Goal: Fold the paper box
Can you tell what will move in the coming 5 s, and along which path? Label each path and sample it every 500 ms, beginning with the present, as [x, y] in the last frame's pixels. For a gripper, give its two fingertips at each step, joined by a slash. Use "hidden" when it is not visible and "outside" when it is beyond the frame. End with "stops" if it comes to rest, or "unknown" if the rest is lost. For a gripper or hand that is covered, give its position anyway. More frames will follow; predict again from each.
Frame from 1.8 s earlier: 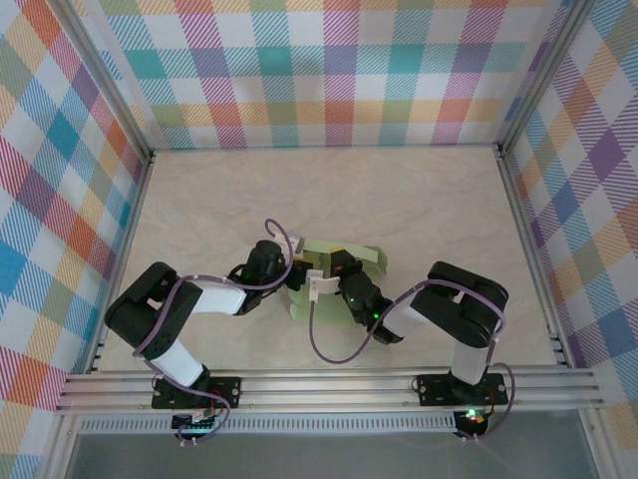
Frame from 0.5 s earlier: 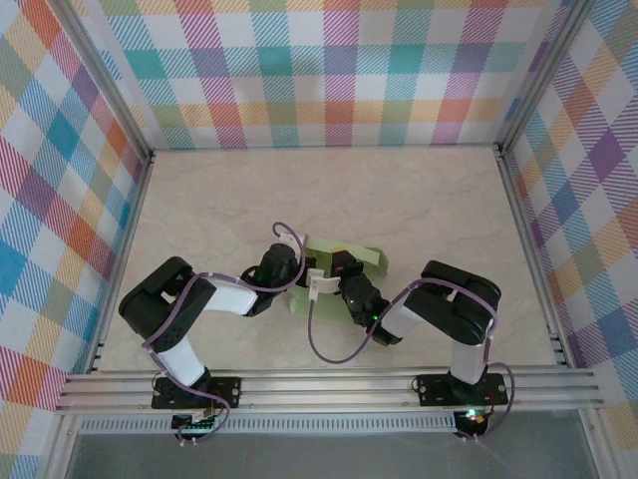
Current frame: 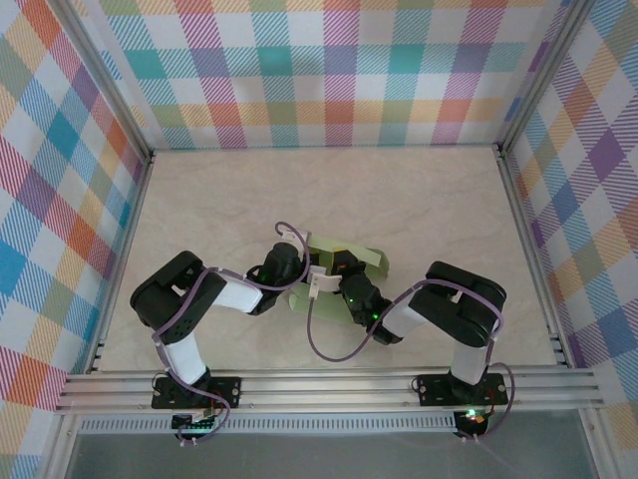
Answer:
green paper box: [336, 276] [336, 275] [336, 273] [335, 266] [337, 266] [339, 266] [337, 265] [336, 262] [322, 261] [302, 264] [292, 267]
robot's left gripper: [310, 253]/[317, 254] [313, 252]/[314, 252] [317, 253]/[318, 253] [314, 247]/[315, 247] [318, 242]/[319, 243] [328, 241]/[329, 241] [329, 238]/[330, 238] [327, 242]/[328, 242] [316, 236]/[317, 236] [287, 243]/[287, 244] [282, 245]/[282, 245]
robot's right gripper: [336, 250]/[336, 250] [335, 250]/[335, 249] [330, 259]/[336, 244] [330, 248]/[349, 221] [386, 185]/[418, 179] [361, 213]/[371, 221] [339, 229]/[344, 234] [337, 233]/[344, 239] [379, 207]/[396, 215] [377, 214]/[394, 221] [367, 229]/[382, 238]

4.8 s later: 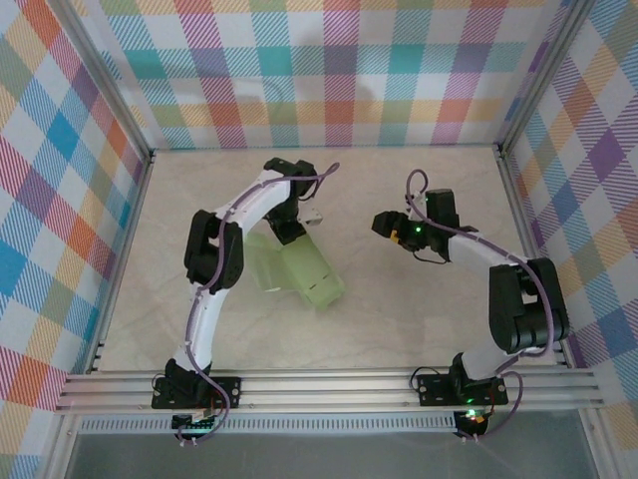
green paper box: [292, 266] [292, 267] [292, 268] [292, 269] [291, 273] [291, 277] [295, 278] [296, 274] [300, 269] [304, 271] [306, 271]
robot's left gripper: [284, 242]/[284, 242] [285, 244]/[286, 247] [288, 241]/[291, 245] [290, 241]/[290, 241] [284, 246]/[284, 246] [285, 243]/[287, 249] [287, 240]/[293, 252] [278, 245]/[282, 253] [283, 247]/[283, 247] [293, 249]/[293, 249] [296, 249]/[296, 249]
robot's right gripper: [371, 226]/[387, 235] [365, 229]/[379, 240] [364, 229]/[377, 239] [358, 229]/[367, 239] [345, 233]/[352, 242] [345, 235]/[353, 245] [345, 235]/[353, 245] [345, 235]/[353, 245] [345, 235]/[353, 244] [332, 229]/[335, 232] [321, 234]/[322, 236]

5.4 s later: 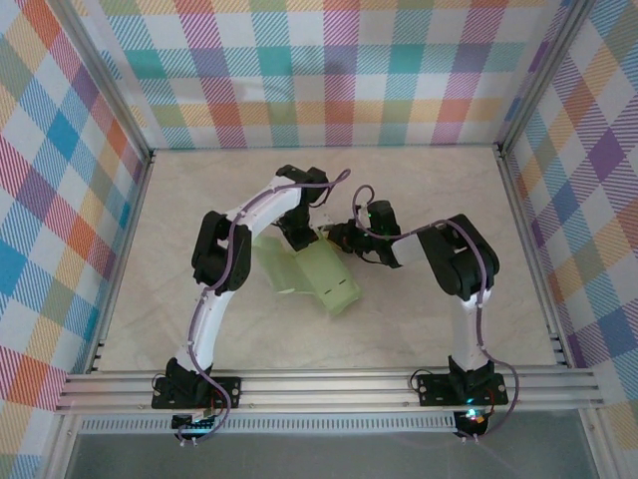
green paper box: [308, 271] [310, 271] [314, 271] [314, 270] [314, 270] [314, 270] [313, 269] [305, 262] [302, 239] [329, 231] [337, 235]
robot's left gripper: [298, 249]/[298, 249] [299, 247]/[300, 249] [305, 231]/[311, 246] [307, 197]/[326, 221] [238, 217]/[273, 230] [220, 233]/[255, 239] [224, 235]/[258, 241] [225, 237]/[259, 243] [225, 240]/[259, 242] [275, 247]/[302, 268] [296, 256]/[317, 281]
robot's right gripper: [324, 237]/[326, 238] [351, 243]/[355, 246] [365, 236]/[374, 240] [360, 214]/[374, 204] [324, 224]/[325, 208] [312, 241]/[310, 228] [316, 245]/[315, 235] [315, 240]/[315, 239] [334, 228]/[335, 228] [372, 254]/[373, 254] [362, 250]/[376, 249]

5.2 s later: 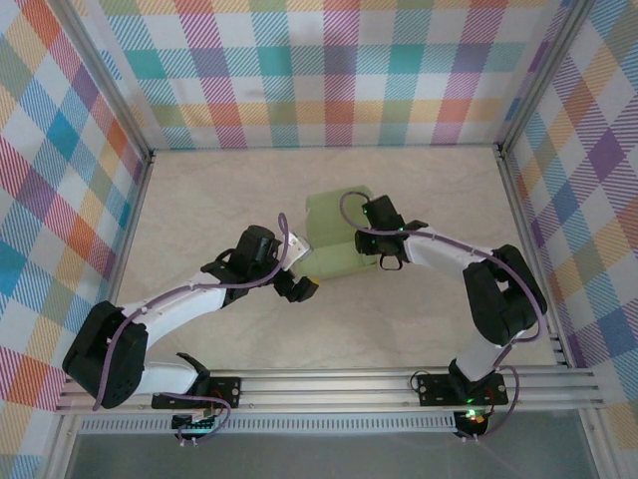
robot's left gripper: [296, 256]/[316, 282] [296, 256]/[316, 282] [297, 257]/[316, 283] [297, 258]/[316, 284] [297, 259]/[317, 285] [253, 242]/[284, 253] [245, 238]/[278, 245] [248, 241]/[280, 248] [253, 252]/[283, 251] stops

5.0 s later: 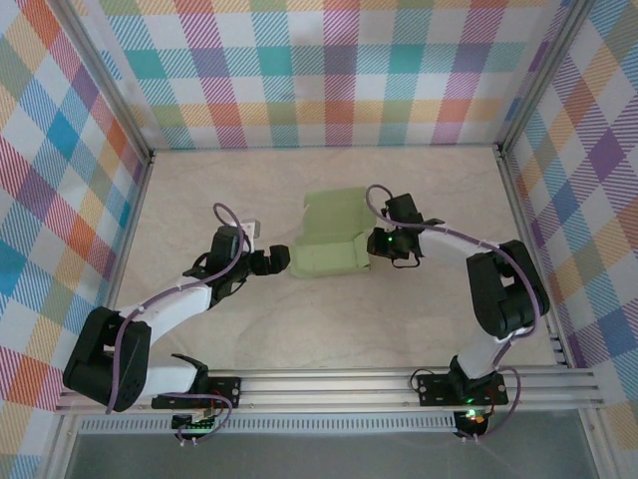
green paper box: [334, 234] [334, 234] [334, 234] [348, 228] [353, 229] [357, 228] [361, 225] [365, 223] [367, 222] [368, 219] [367, 217]
robot's left gripper: [255, 253]/[285, 252] [256, 253]/[285, 252] [256, 253]/[286, 252] [256, 254]/[286, 252] [258, 255]/[287, 253] [269, 258]/[296, 248] [286, 229]/[299, 226] [312, 198]/[318, 195] [324, 216]/[325, 216] [323, 220]/[326, 219] [314, 212]/[324, 205]
robot's right gripper: [371, 247]/[377, 248] [372, 244]/[379, 246] [365, 246]/[372, 249] [367, 254]/[372, 256] [383, 255]/[384, 256] [388, 254]/[389, 254] [386, 255]/[388, 254] [390, 245]/[392, 245] stops

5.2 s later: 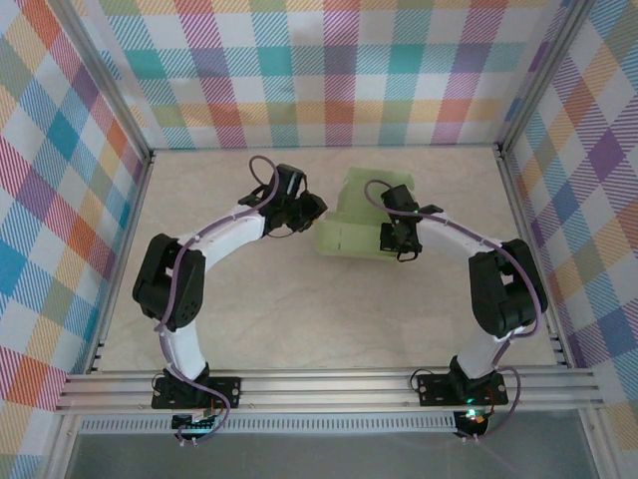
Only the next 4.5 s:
robot's left gripper: [319, 215]/[323, 210] [323, 213]/[327, 208] [325, 216]/[327, 214] [322, 219]/[325, 216] [339, 215]/[340, 213] [342, 214]/[343, 212] [334, 212]/[337, 207] [303, 195]/[320, 197] [322, 213]/[326, 227] [332, 217]/[334, 229]
robot's right gripper: [393, 244]/[395, 244] [393, 245]/[394, 245] [394, 245]/[396, 245] [392, 239]/[393, 239] [386, 237]/[387, 237] [381, 244]/[383, 244] [385, 241]/[386, 242] [383, 237]/[384, 237] stops

